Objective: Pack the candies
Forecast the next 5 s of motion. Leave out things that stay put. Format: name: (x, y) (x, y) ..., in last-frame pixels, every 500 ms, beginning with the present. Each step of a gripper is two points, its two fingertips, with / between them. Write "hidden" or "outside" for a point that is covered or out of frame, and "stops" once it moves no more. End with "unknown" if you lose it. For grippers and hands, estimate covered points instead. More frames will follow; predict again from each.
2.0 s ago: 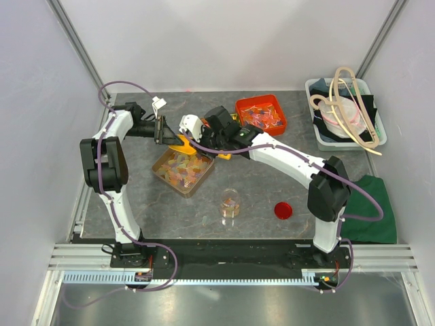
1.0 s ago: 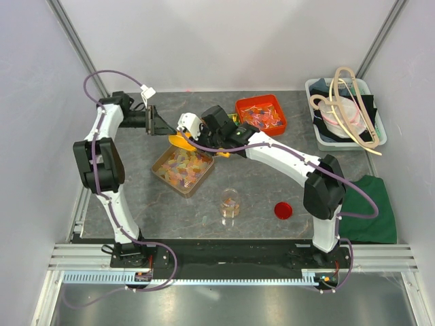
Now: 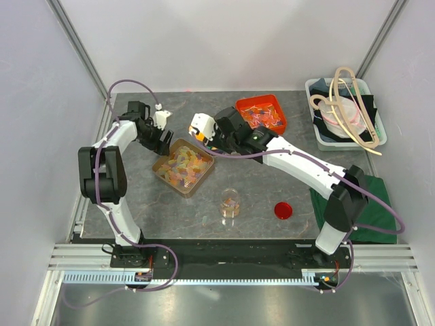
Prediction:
yellow scoop: (211, 139) (215, 141) (216, 141) (213, 146) (206, 152) (198, 155) (195, 157) (193, 156) (186, 168) (192, 161) (196, 156)
gold tin of gummy candies: (184, 168) (182, 167) (181, 167) (180, 167) (179, 160) (180, 157) (182, 157) (183, 158) (186, 156) (186, 158) (186, 161)
robot's left gripper: (155, 146)/(168, 154) (159, 146)/(169, 153) (159, 152)/(166, 157) (165, 156)/(165, 156) (167, 149)/(167, 149) (167, 143)/(167, 143) (171, 145)/(171, 145) (172, 144)/(172, 144) (173, 146)/(173, 146) stops
robot's right gripper: (219, 142)/(222, 136) (222, 145)/(224, 139) (222, 145)/(224, 139) (225, 151)/(226, 145) (219, 152)/(217, 146) (215, 146)/(211, 142) (217, 149)/(213, 145) (215, 145)/(210, 141) (205, 162)/(200, 158) (213, 151)/(209, 146) (220, 149)/(215, 145)

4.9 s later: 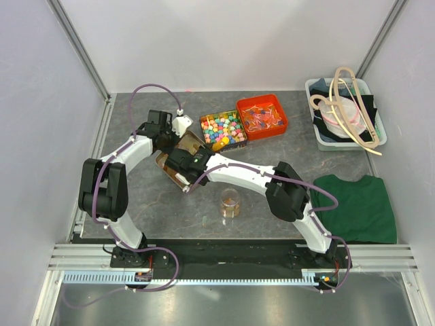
yellow scoop: (196, 155) (198, 160) (194, 166) (198, 166) (198, 168) (197, 171) (195, 175) (193, 178) (191, 180) (189, 183) (189, 185)
gold tin of gummy candies: (186, 159) (186, 162) (186, 163) (184, 166) (184, 169) (183, 172) (181, 176) (181, 178) (181, 179) stops
robot's left gripper: (174, 147)/(174, 147) (174, 148)/(174, 148) (174, 149)/(174, 149) (172, 152)/(172, 152) (173, 154)/(173, 154) (172, 157)/(172, 157) (169, 161)/(169, 161) (170, 167)/(170, 167) (168, 168)/(168, 168) (166, 170)/(166, 170) (166, 172)/(166, 172)
robot's right gripper: (218, 148)/(214, 144) (221, 151)/(216, 148) (215, 161)/(211, 157) (217, 163)/(213, 159) (217, 166)/(213, 161) (212, 172)/(208, 167) (210, 178)/(206, 174) (209, 182)/(206, 178) (203, 186)/(201, 181) (201, 187)/(198, 182) (197, 189)/(196, 184)

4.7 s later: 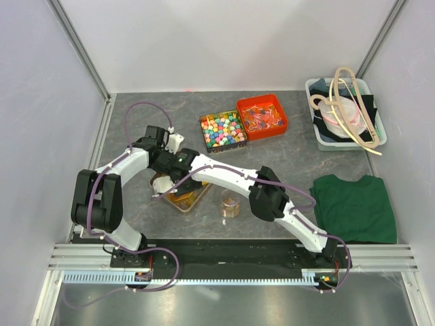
yellow scoop: (188, 186) (191, 184) (194, 182) (191, 180) (194, 181) (192, 175) (203, 159) (226, 163) (249, 168) (261, 174) (259, 180)
gold tin of gummy candies: (181, 182) (182, 182) (183, 183) (183, 183) (182, 181) (180, 173) (184, 174) stops
robot's right gripper: (199, 188)/(198, 183) (196, 189)/(196, 184) (201, 187)/(201, 182) (199, 183)/(200, 178) (202, 185)/(203, 180) (202, 180)/(202, 174) (212, 161)/(212, 155) (228, 149)/(229, 143) (257, 168)/(257, 161) (276, 178)/(275, 171) (272, 184)/(271, 177)

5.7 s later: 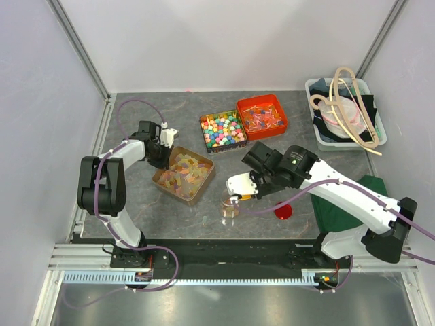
yellow scoop: (255, 187) (249, 185) (244, 177) (236, 168) (222, 157) (209, 148) (205, 150) (201, 153) (221, 143) (239, 139) (237, 149)
gold tin of gummy candies: (184, 176) (184, 176) (184, 176) (182, 174) (179, 169) (176, 164) (177, 165) (178, 166) (180, 170) (181, 172) (180, 167)
robot's left gripper: (168, 168)/(168, 168) (168, 168)/(168, 168) (168, 168)/(168, 168) (168, 168)/(168, 168) (162, 153)/(162, 153) (159, 152)/(159, 152) (158, 146)/(158, 146) (161, 153)/(161, 153) (167, 161)/(167, 161) (167, 159)/(167, 159) (167, 150)/(167, 150)
robot's right gripper: (270, 185)/(268, 179) (270, 183)/(267, 177) (267, 178)/(265, 172) (248, 157)/(246, 151) (220, 146)/(217, 140) (216, 141)/(213, 136) (216, 140)/(212, 135) (212, 146)/(207, 143) (214, 135)/(210, 131) (256, 143)/(255, 137) (247, 163)/(246, 157)

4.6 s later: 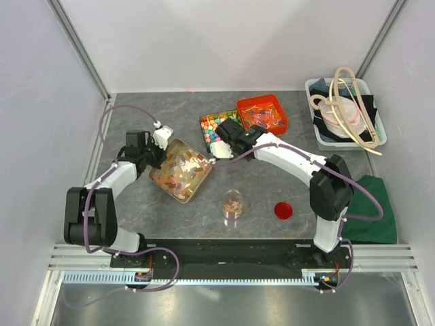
yellow scoop: (239, 142) (237, 150) (237, 151) (237, 144) (227, 142) (207, 154) (196, 162) (190, 170) (192, 170) (194, 170) (195, 173)
gold tin of gummy candies: (181, 170) (180, 167) (180, 165) (181, 165) (181, 168) (175, 168) (175, 165) (177, 169) (177, 174) (177, 178) (179, 179)
robot's left gripper: (166, 157)/(166, 157) (167, 150)/(167, 150) (168, 151)/(168, 151) (168, 151)/(168, 151) (167, 155)/(167, 155) (161, 156)/(161, 156) (161, 150)/(161, 150) (164, 155)/(164, 155) (165, 156)/(165, 156) (165, 160)/(165, 160) (168, 163)/(168, 163)
robot's right gripper: (256, 148)/(254, 142) (245, 164)/(244, 159) (235, 158)/(235, 152) (240, 149)/(240, 143) (237, 136)/(236, 129) (216, 147)/(212, 142) (211, 155)/(207, 151) (209, 163)/(204, 160) (212, 170)/(207, 166) (210, 173)/(205, 169) (213, 177)/(209, 173)

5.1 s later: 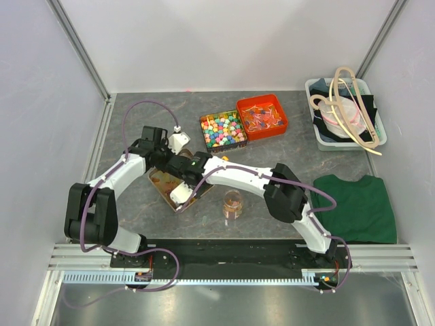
yellow scoop: (194, 174) (190, 179) (188, 186) (185, 188) (182, 190) (180, 192) (177, 192) (178, 191) (183, 190) (188, 188) (190, 187)
robot's left gripper: (169, 163)/(169, 163) (166, 163)/(166, 163) (163, 168)/(163, 168) (162, 170)/(162, 170) (161, 171)/(161, 171) (160, 171)/(160, 171) (159, 172)/(159, 172) (160, 172)/(160, 172) (161, 171)/(161, 171) stops
robot's right gripper: (212, 179)/(208, 175) (205, 183)/(201, 179) (201, 187)/(199, 182) (197, 189)/(195, 183) (190, 192)/(189, 187) (187, 194)/(187, 188) (184, 194)/(184, 189) (184, 193)/(184, 188) (187, 192)/(188, 186) (190, 187)/(190, 182) (203, 191)/(203, 185)

